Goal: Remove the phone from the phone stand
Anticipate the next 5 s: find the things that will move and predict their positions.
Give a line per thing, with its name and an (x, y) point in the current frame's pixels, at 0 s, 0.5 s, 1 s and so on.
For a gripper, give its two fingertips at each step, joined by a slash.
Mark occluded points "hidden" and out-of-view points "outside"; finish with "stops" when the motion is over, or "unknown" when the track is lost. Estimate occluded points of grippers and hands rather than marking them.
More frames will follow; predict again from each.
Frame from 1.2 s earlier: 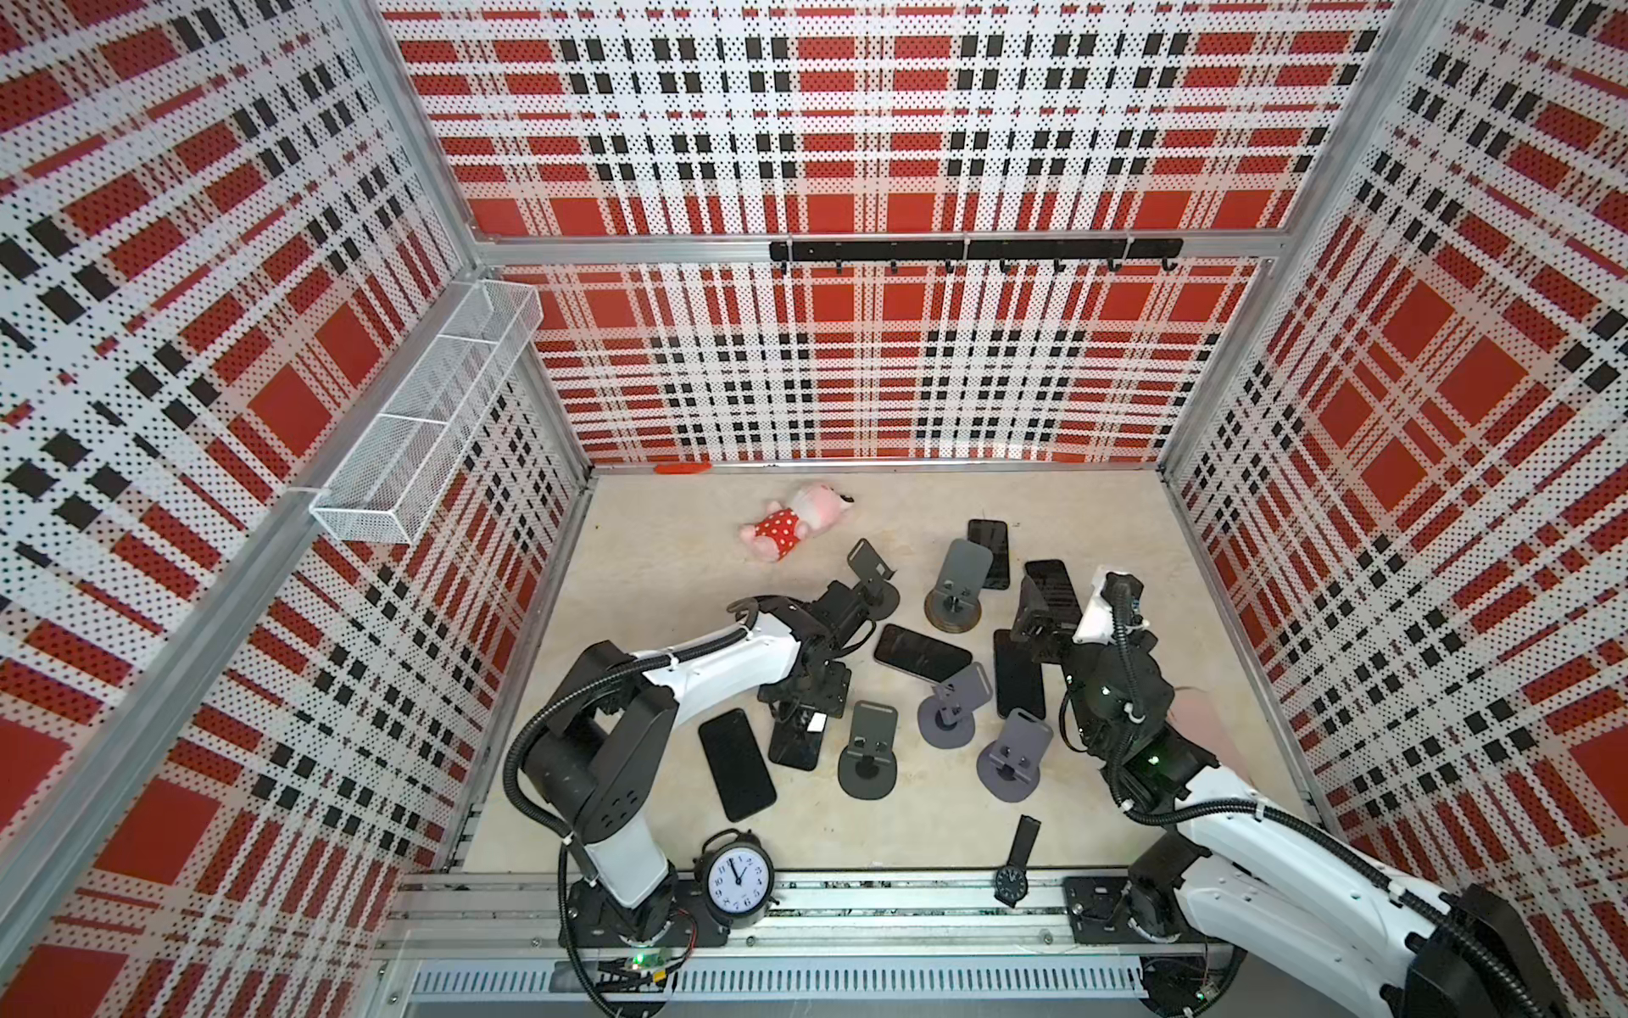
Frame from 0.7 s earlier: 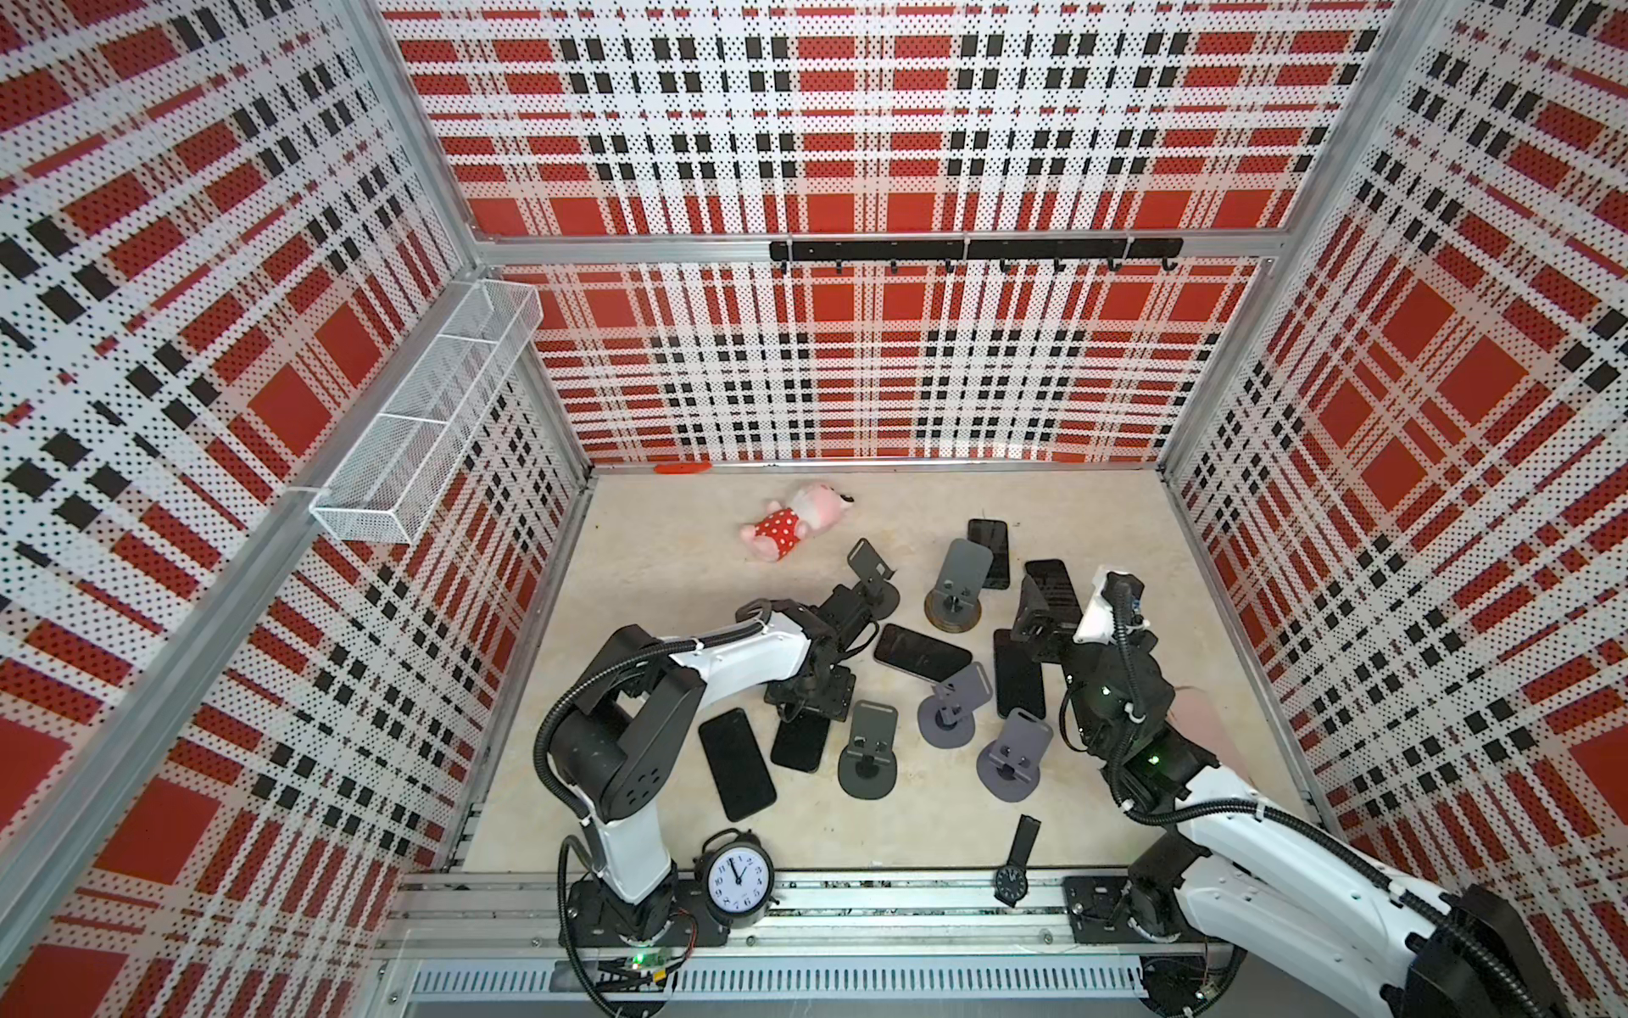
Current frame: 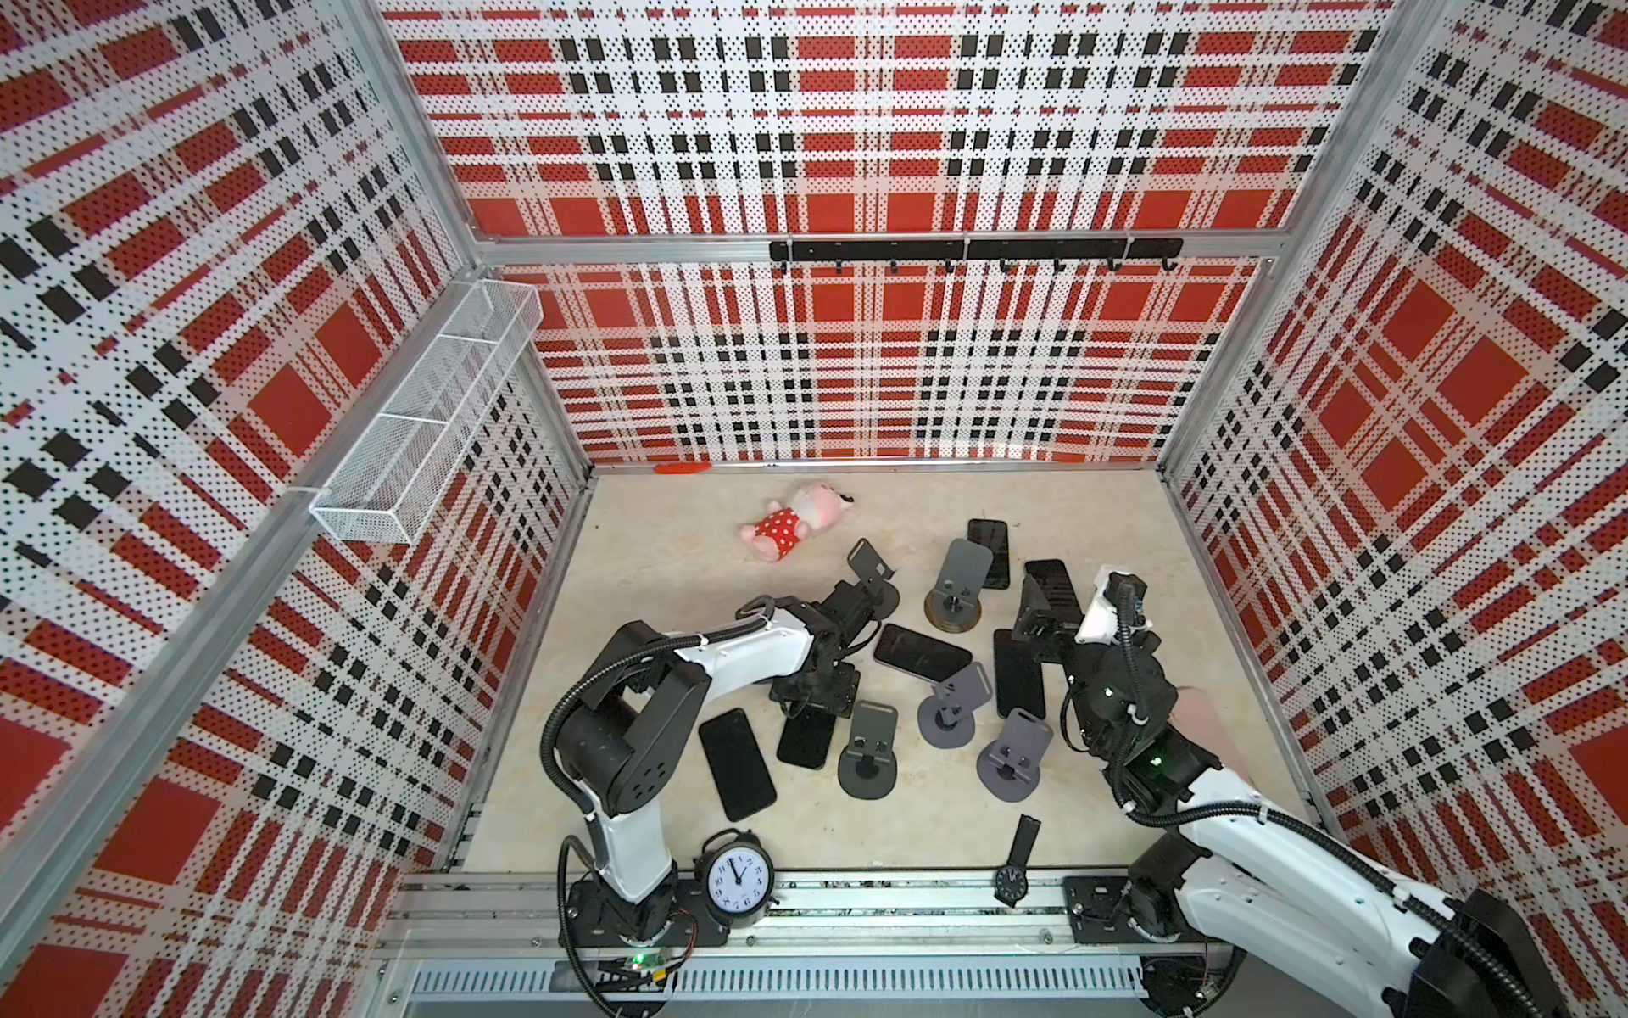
robot's left gripper: (798, 699)/(843, 708) (799, 697)/(845, 706) (800, 695)/(848, 704) (800, 694)/(849, 703) (770, 616)/(831, 613) (692, 561)/(758, 533) (632, 591)/(696, 569) (619, 600)/(683, 584) stops
robot's right gripper: (1028, 578)/(1097, 587) (1028, 579)/(1097, 587) (1026, 579)/(1094, 586) (1024, 580)/(1092, 586) (1024, 578)/(1094, 583) (1072, 550)/(1141, 559) (1107, 580)/(1169, 601) (1048, 594)/(1103, 588) stops

